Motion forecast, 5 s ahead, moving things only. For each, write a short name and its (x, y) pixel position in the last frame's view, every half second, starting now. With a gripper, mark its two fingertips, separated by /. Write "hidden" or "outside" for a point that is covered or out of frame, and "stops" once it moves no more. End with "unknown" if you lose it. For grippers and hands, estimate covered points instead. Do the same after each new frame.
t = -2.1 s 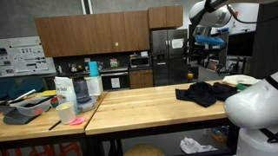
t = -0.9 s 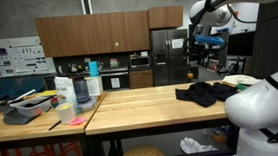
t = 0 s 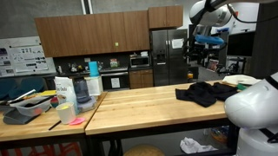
gripper: (198, 65)/(185, 64) (198, 65)/(185, 64) (198, 65)/(185, 64) (198, 66)/(185, 64) (204, 65)/(191, 63) (209, 65)/(196, 64) (215, 71)/(202, 71) (212, 77)/(200, 75) (207, 78)/(196, 74) (203, 80)/(192, 76) (203, 81)/(192, 77)

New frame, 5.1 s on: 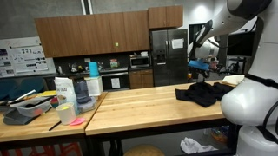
gripper: (203, 82)/(193, 79) (211, 86)/(200, 82) (212, 87)/(202, 83) (211, 87)/(202, 83) (209, 88)/(199, 84) (204, 87)/(196, 84) (201, 88)/(198, 87) stops

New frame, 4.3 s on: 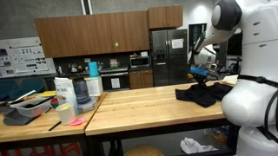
black garment: (206, 94) (206, 94) (206, 94) (205, 93) (203, 93) (195, 92) (185, 91) (179, 91) (176, 91) (173, 91) (172, 91)
gripper: (200, 87)/(200, 87) (200, 87)/(200, 87) (200, 87)/(200, 87) (200, 87)/(200, 87) (198, 86)/(197, 85) (188, 83)/(187, 83) (178, 84)/(178, 84) (171, 82)/(171, 82) (167, 81)/(167, 81) stops

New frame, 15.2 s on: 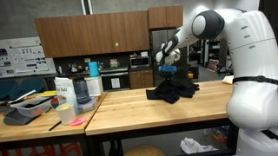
black garment: (172, 91) (173, 90) (175, 90) (178, 90) (180, 90) (183, 90) (184, 90) stops
gripper: (167, 82)/(166, 82) (168, 82)/(167, 82) (171, 81)/(170, 80) (175, 81)/(175, 81) (180, 84)/(180, 83) (184, 84)/(183, 84) (184, 83)/(184, 83) stops

